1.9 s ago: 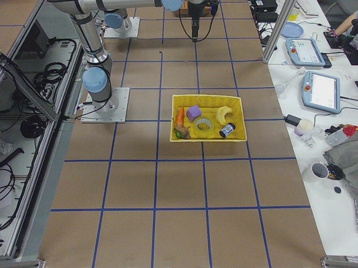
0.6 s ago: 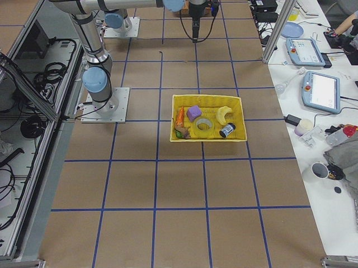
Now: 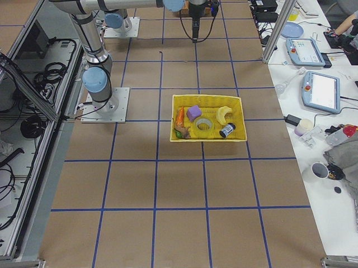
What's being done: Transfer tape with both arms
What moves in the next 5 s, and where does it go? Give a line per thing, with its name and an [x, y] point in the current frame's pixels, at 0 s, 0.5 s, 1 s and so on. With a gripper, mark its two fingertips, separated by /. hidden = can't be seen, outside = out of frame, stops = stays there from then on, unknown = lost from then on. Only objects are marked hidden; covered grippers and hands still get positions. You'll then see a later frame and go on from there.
yellow tape roll: [203, 127] [203, 127] [203, 127] [203, 127] [203, 127] [203, 127] [203, 127] [207, 124] [208, 107] [208, 85] [208, 63]
right gripper: [195, 43]/[195, 41] [195, 44]/[196, 41] [196, 46]/[196, 43] [207, 73]/[209, 71] [217, 99]/[219, 96] [215, 115]/[214, 111] [213, 130]/[209, 126] [216, 129]/[212, 125] [215, 111]/[213, 108] [214, 89]/[212, 86] [212, 67]/[211, 63]

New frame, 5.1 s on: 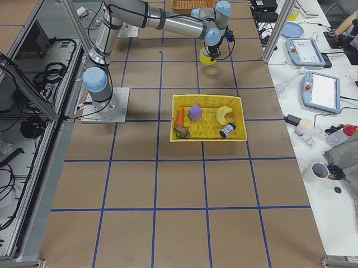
yellow tape roll: [208, 56] [197, 58] [187, 59] [179, 60] [179, 60] [179, 60] [179, 60] [179, 60] [179, 60] [180, 59] [186, 45]
right gripper: [212, 61]/[211, 57] [203, 61]/[201, 57] [193, 61]/[190, 58] [189, 60]/[186, 57] [205, 53]/[205, 51] [211, 49]/[212, 47] [208, 46]/[208, 44] [205, 44]/[205, 41] stops
left gripper: outside outside outside outside outside outside outside [181, 55]/[182, 52] [181, 56]/[182, 53] [181, 56]/[181, 53] [187, 43]/[187, 40]

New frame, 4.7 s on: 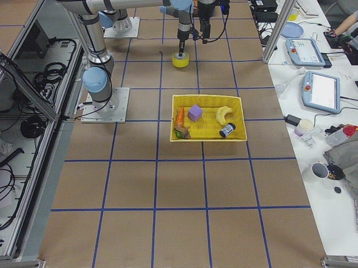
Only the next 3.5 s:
yellow tape roll: [180, 59] [192, 34] [199, 17] hidden hidden [196, 4] stops
left gripper: [181, 56]/[181, 54] [192, 31]/[193, 28] [200, 14]/[200, 11] outside outside outside outside outside

